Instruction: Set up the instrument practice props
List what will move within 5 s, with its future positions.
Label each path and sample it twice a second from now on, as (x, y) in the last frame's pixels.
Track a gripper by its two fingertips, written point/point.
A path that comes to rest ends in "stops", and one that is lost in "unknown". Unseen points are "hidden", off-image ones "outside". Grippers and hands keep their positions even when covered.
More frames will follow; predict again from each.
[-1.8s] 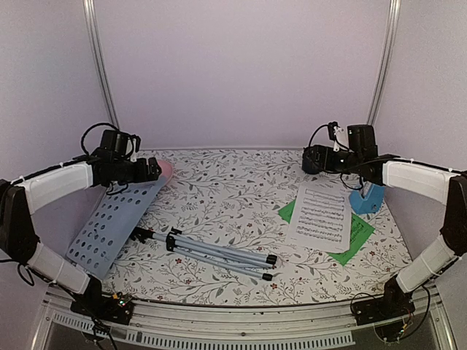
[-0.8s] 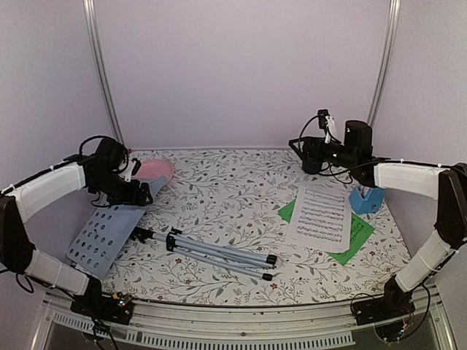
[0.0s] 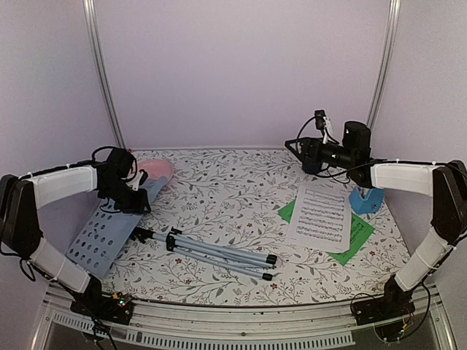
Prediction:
light blue music stand: (155, 232) (159, 229) (162, 204) (172, 158) (186, 109) (218, 109) (246, 111) (263, 116) (268, 120) stops
robot's left gripper: (144, 212)/(151, 212) (147, 210)/(147, 210) (157, 178)/(157, 178) (174, 146)/(174, 146) (191, 121)/(191, 121) (219, 124)/(219, 124) (242, 133)/(242, 133) (251, 137)/(251, 137) (254, 142)/(254, 142) stops
robot's right gripper: (286, 144)/(300, 143) (287, 141)/(302, 142) (298, 141)/(313, 142) (296, 140)/(307, 137) (294, 118)/(301, 112) (281, 114)/(276, 105) (259, 122)/(254, 118) (247, 144)/(244, 137) (267, 139)/(261, 128) (263, 147)/(253, 135) (253, 143)/(250, 137)

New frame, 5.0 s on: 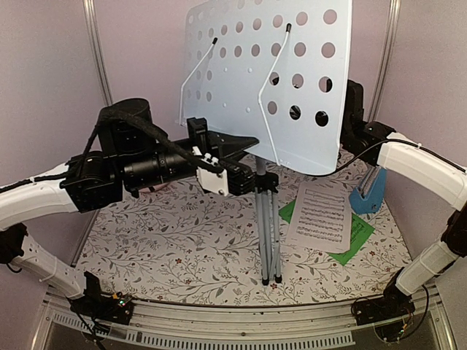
light blue music stand: (267, 117) (262, 112) (272, 106) (281, 99) (279, 98) (273, 96) (257, 100) (246, 107) (237, 114) stops
robot's left gripper: (257, 141)/(257, 141) (254, 125)/(255, 138) (204, 86)/(224, 124) (166, 97)/(193, 126) (197, 142)/(210, 154) (225, 171)/(234, 179) (228, 174)/(234, 178) (242, 175)/(242, 175) (241, 165)/(243, 166) (233, 168)/(243, 173) (214, 165)/(227, 173)
robot's right gripper: (253, 142)/(250, 137) (249, 137)/(249, 134) (255, 128)/(255, 126) (259, 110)/(259, 107) (257, 107)/(257, 105) (255, 106)/(257, 104) (252, 105)/(257, 104) (246, 106)/(253, 104) (246, 104)/(253, 103) stops

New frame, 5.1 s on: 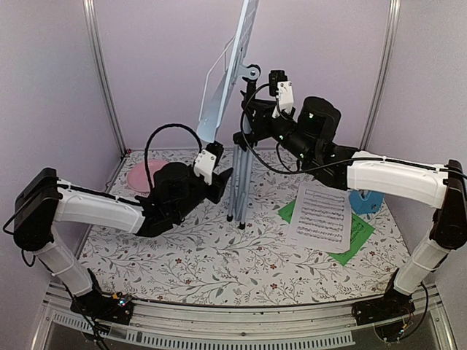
light blue music stand: (233, 112) (231, 112) (233, 109) (227, 108) (226, 109) (222, 112) stops
robot's left gripper: (218, 162)/(231, 170) (226, 160)/(236, 166) (233, 159)/(238, 161) (226, 157)/(229, 160) (217, 158)/(220, 161) (210, 164)/(213, 167) (207, 165)/(210, 168) (210, 164)/(213, 167) (210, 164)/(213, 167) (203, 173)/(212, 183) (204, 172)/(214, 183)
robot's right gripper: (243, 102)/(250, 101) (242, 102)/(249, 101) (245, 100)/(252, 99) (241, 92)/(249, 91) (238, 81)/(245, 80) (230, 85)/(237, 84) (224, 84)/(230, 82) (224, 63)/(236, 61) (231, 92)/(252, 87) (251, 155)/(271, 150) (253, 190)/(269, 183)

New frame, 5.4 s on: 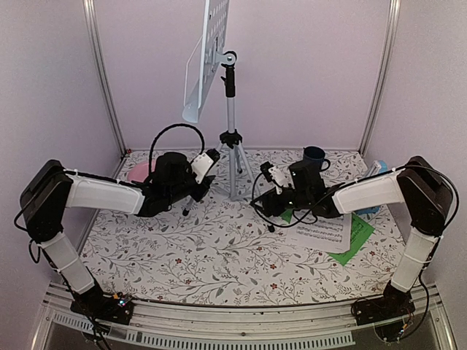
light blue music stand: (222, 109) (220, 109) (218, 111) (216, 115) (204, 109) (212, 96) (221, 90) (222, 89) (226, 87) stops
robot's left gripper: (207, 171)/(214, 178) (203, 172)/(206, 174) (198, 178)/(200, 180) (196, 186)/(198, 189) (177, 184)/(180, 186) (192, 178)/(195, 180) (192, 191)/(207, 201) (191, 195)/(200, 201) (208, 217)/(210, 218) (179, 157)/(193, 168) (192, 132)/(199, 146)
robot's right gripper: (252, 203)/(263, 196) (254, 200)/(256, 198) (259, 207)/(261, 205) (264, 216)/(266, 214) (245, 198)/(248, 195) (253, 185)/(254, 182) (257, 177)/(266, 166) (260, 177)/(272, 167) (261, 172)/(271, 164) (261, 173)/(274, 162) (267, 178)/(279, 169)

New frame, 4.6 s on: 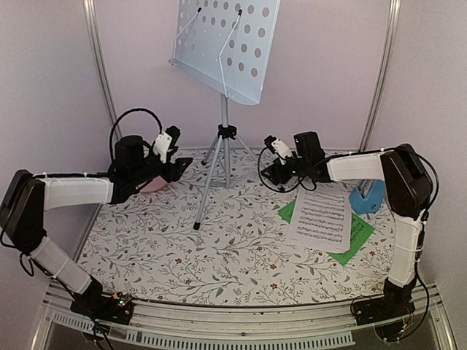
robot's left gripper: (178, 150)/(191, 161) (195, 133)/(202, 147) (209, 144)/(214, 155) (218, 140)/(219, 143) (208, 146)/(210, 148) (206, 148)/(208, 151) (206, 151)/(208, 153) (206, 152)/(208, 154) (206, 156)/(208, 158) (205, 162)/(208, 164) (200, 172)/(210, 178)
robot's right gripper: (262, 172)/(275, 162) (268, 180)/(279, 172) (270, 181)/(281, 175) (270, 180)/(279, 174) (272, 172)/(281, 167) (271, 184)/(283, 174) (259, 176)/(270, 166) (260, 172)/(266, 166) (259, 167)/(265, 161) (263, 155)/(270, 148) (263, 162)/(273, 153)

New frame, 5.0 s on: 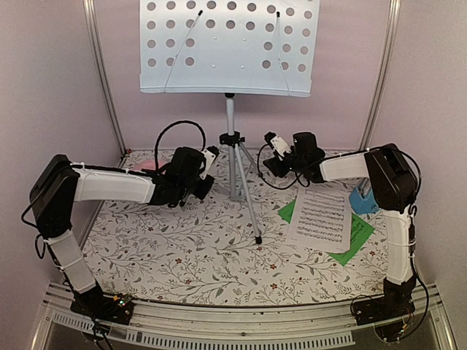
white sheet music: (320, 217) (320, 217) (320, 217) (320, 217) (320, 217) (320, 217) (320, 217) (326, 219) (318, 211) (316, 183) (309, 159)
robot's left gripper: (199, 173)/(210, 180) (189, 172)/(206, 182) (206, 175)/(222, 187) (208, 172)/(225, 185) (209, 171)/(225, 183) (209, 173)/(226, 186) (210, 175)/(226, 188) (209, 174)/(227, 188) (211, 166)/(231, 183) (219, 158)/(238, 177) (241, 135)/(256, 161)
robot's right gripper: (264, 162)/(274, 153) (278, 163)/(294, 156) (321, 198)/(337, 208) (339, 238)/(352, 249) (341, 246)/(350, 256) (344, 245)/(349, 251) (344, 248)/(348, 253) (352, 244)/(352, 245) (346, 211)/(347, 211) (338, 173)/(338, 173) (348, 142)/(349, 142)

